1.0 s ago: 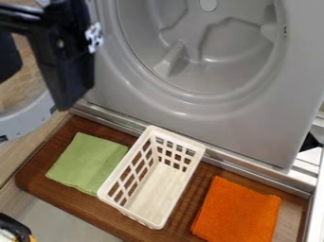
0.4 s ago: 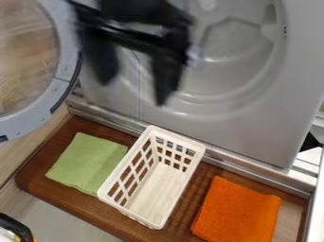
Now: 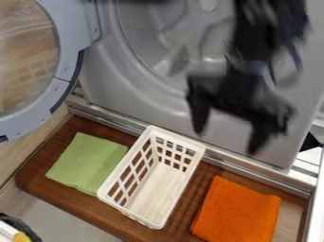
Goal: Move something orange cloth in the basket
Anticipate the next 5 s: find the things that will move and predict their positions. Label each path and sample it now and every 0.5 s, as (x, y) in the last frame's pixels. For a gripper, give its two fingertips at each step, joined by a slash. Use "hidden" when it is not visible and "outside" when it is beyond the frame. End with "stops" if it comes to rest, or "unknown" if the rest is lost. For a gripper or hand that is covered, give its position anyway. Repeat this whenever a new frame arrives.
orange cloth: (236, 215) (236, 215) (236, 215) (237, 215) (238, 214) (259, 216) (266, 166) (181, 137) (148, 150) (143, 165) (148, 189)
black robot gripper: (199, 134)/(252, 154) (223, 190)/(270, 207) (241, 222)/(283, 240) (242, 226)/(276, 240) (249, 227)/(272, 239) (266, 218)/(281, 225) (265, 155)/(279, 161) (178, 126)/(191, 132) (143, 139)/(157, 146) (132, 143)/(153, 153) (129, 140)/(159, 155)

